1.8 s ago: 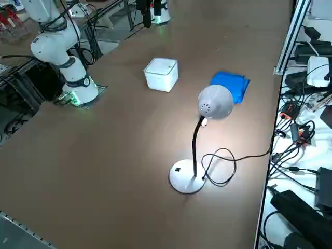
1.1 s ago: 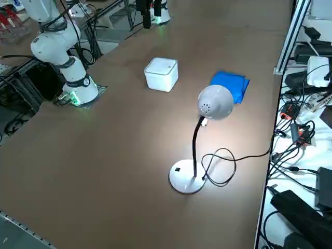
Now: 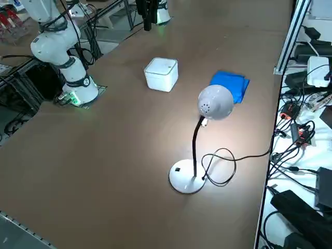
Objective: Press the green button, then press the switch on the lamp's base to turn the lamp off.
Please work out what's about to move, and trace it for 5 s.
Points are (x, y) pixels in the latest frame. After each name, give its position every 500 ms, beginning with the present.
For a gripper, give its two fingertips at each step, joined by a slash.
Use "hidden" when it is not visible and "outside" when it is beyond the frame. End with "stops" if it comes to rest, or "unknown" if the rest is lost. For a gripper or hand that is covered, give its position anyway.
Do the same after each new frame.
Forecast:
gripper: (148, 30)/(154, 24) (151, 28)/(151, 28) (154, 35)/(155, 34) (181, 67)/(181, 66) (206, 83)/(206, 83) (210, 100)/(210, 100) (208, 107)/(208, 107) (207, 110)/(207, 109) stops

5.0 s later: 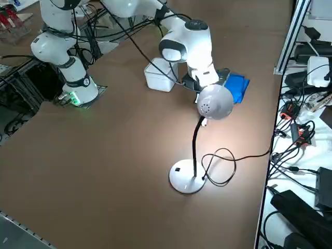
gripper: (205, 112)/(205, 112) (207, 100)/(207, 100) (200, 71)/(200, 71) (179, 63)/(179, 63) (156, 88)/(156, 88) (153, 130)/(153, 129) (166, 150)/(167, 150) (177, 160)/(177, 160) (175, 162)/(175, 162) (175, 165)/(176, 165) (176, 166)/(177, 166)

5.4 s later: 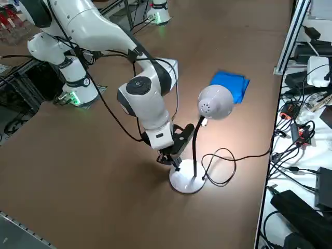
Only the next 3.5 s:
gripper: (178, 165)/(178, 165) (178, 166)/(178, 166) (177, 167)/(177, 167) (176, 167)/(176, 167) (176, 167)/(176, 167) (167, 143)/(167, 142) (148, 100)/(156, 90) (153, 60)/(164, 45)

